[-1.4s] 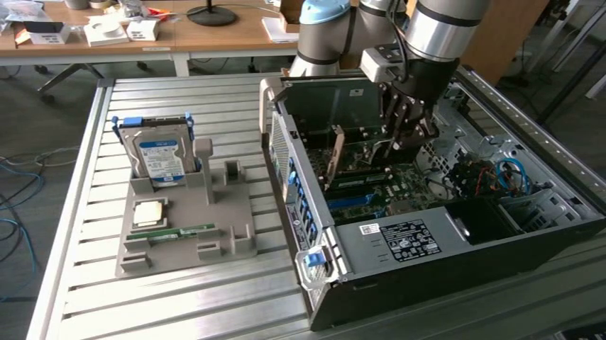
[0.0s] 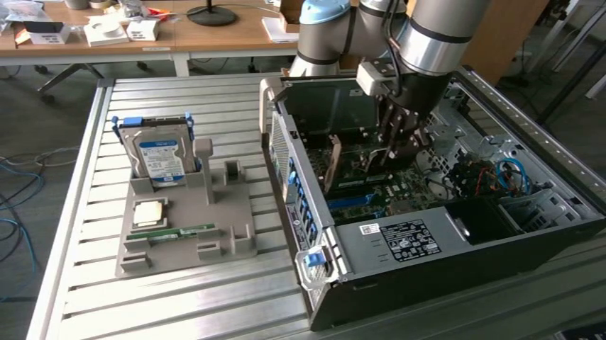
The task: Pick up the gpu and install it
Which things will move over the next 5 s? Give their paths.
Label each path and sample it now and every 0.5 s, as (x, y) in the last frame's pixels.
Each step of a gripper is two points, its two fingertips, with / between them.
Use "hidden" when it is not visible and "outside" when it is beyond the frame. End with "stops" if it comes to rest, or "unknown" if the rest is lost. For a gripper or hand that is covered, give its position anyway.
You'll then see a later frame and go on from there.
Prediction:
gripper: (384, 155)/(388, 162) (382, 158)/(387, 165) (381, 159)/(386, 166) (380, 161)/(385, 168) (380, 162)/(384, 169) (377, 163)/(381, 170) (376, 164)/(380, 171) stops

